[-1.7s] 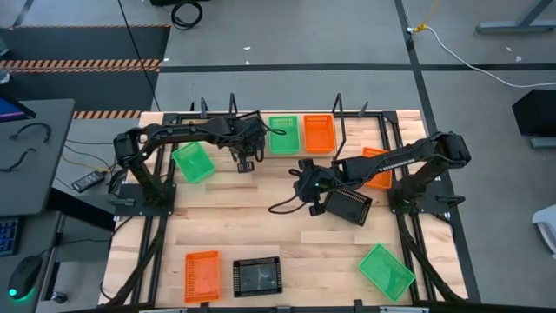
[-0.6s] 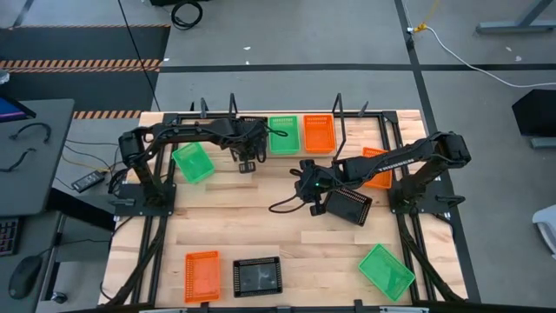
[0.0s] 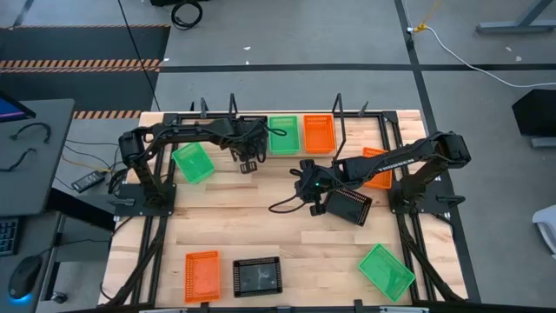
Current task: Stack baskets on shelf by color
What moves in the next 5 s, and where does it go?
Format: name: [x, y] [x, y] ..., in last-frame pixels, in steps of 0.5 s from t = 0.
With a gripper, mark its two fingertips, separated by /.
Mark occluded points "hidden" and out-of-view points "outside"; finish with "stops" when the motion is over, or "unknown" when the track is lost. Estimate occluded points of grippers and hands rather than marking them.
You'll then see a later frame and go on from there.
robot's left gripper: [251, 151]/[251, 154] [251, 153]/[251, 153] [250, 154]/[250, 154] [249, 156]/[249, 156] [249, 156]/[249, 156] [249, 153]/[249, 154] [249, 151]/[249, 155] [248, 150]/[249, 156] [215, 164]/[217, 171] [205, 165]/[210, 171] [200, 171]/[205, 177]

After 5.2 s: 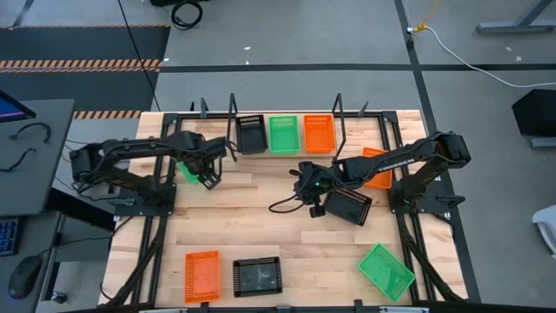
green plastic basket: [193, 163] [193, 163] [193, 163] [194, 149] [208, 120] [238, 119] [262, 120] [278, 122] [284, 125] stops
robot's left gripper: [200, 171]/[206, 177] [201, 174]/[206, 180] [204, 177]/[204, 177] [203, 163]/[203, 164] [217, 136]/[217, 136] [244, 136]/[245, 137] [265, 141]/[265, 141] [281, 138]/[281, 139] stops
robot's right gripper: [295, 199]/[294, 192] [296, 200]/[295, 192] [297, 200]/[295, 192] [297, 199]/[296, 192] [298, 199]/[296, 192] [312, 180]/[312, 172] [322, 158]/[324, 150] stops

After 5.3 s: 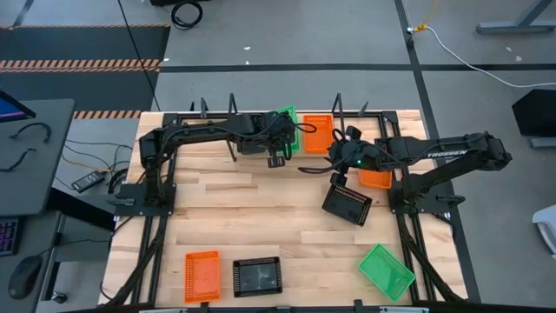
robot's left gripper: [283, 140]/[283, 142] [282, 138]/[283, 144] [281, 138]/[282, 145] [290, 133]/[291, 140] [271, 138]/[273, 145] [255, 130]/[257, 137] [250, 139]/[251, 147] [246, 137]/[247, 145] stops
robot's right gripper: [324, 158]/[327, 150] [324, 158]/[327, 150] [324, 158]/[327, 150] [325, 163]/[327, 156] [327, 172]/[329, 165] [336, 170]/[338, 163] [366, 182]/[370, 172] [372, 191]/[376, 181] [370, 188]/[373, 179] [365, 185]/[369, 177] [367, 186]/[369, 181]

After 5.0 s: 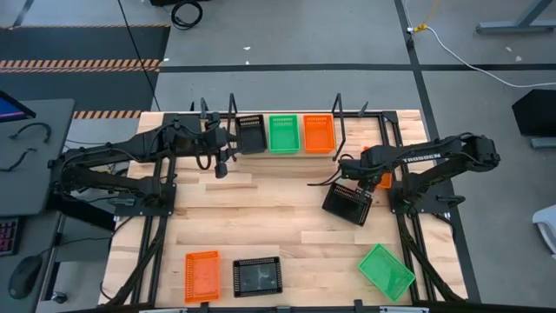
orange plastic basket: [376, 168] [379, 159] [376, 143] [346, 112] [323, 113] [320, 117] [319, 123] [319, 131] [319, 135] stops
robot's left gripper: [246, 140]/[247, 148] [246, 140]/[247, 148] [245, 141]/[246, 149] [245, 141]/[246, 149] [244, 142]/[245, 150] [244, 143]/[245, 150] [244, 143]/[245, 150] [244, 143]/[245, 151] [244, 143]/[245, 151] [243, 143]/[244, 151] [239, 155]/[240, 162]
robot's right gripper: [367, 186]/[369, 181] [366, 183]/[366, 183] [367, 152]/[368, 152] [343, 132]/[344, 132] [318, 131]/[318, 131] [314, 131]/[314, 130] [316, 136]/[316, 135] [315, 142]/[315, 140] [314, 147]/[314, 142] [313, 146]/[314, 139] [303, 150]/[304, 143]

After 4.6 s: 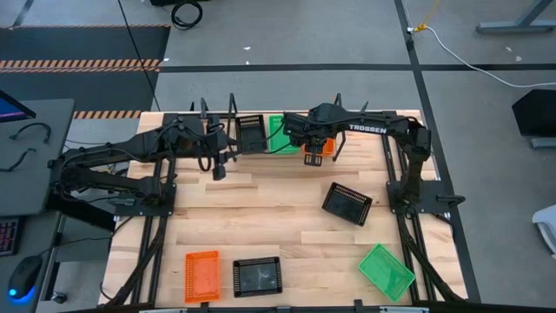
black plastic basket: [257, 276] [257, 276] [257, 276] [257, 276] [257, 276] [257, 276] [256, 276] [261, 251] [268, 219] [269, 190] [261, 166]
robot's left gripper: [243, 144]/[244, 152] [239, 164]/[240, 170] [240, 215]/[238, 223] [246, 252]/[241, 258] [238, 268]/[233, 273] [232, 270]/[226, 273] [237, 270]/[231, 273] [248, 267]/[244, 270] [261, 249]/[261, 249] [259, 199]/[259, 199] [249, 161]/[249, 161]
robot's right gripper: [313, 147]/[313, 140] [295, 150]/[295, 143] [301, 153]/[301, 146] [310, 182]/[310, 174] [324, 210]/[325, 202] [322, 223]/[324, 214] [322, 224]/[324, 216] [322, 223]/[324, 214] [322, 223]/[323, 214] [324, 224]/[326, 216] [320, 225]/[322, 218]

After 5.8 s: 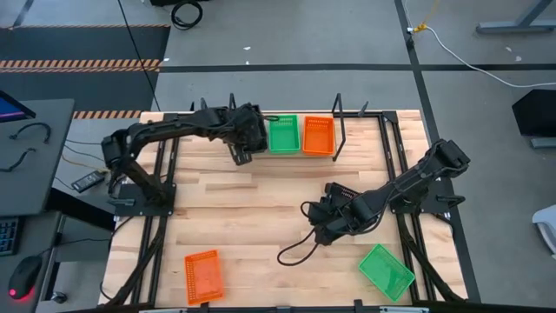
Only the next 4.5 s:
robot's left gripper: [249, 143]/[249, 143] [251, 144]/[252, 146] [249, 146]/[250, 151] [249, 149]/[250, 154] [249, 153]/[249, 154] [246, 154]/[246, 155] [246, 155]/[246, 156] [245, 155]/[245, 158] [246, 151]/[246, 156] [240, 173]/[240, 178]

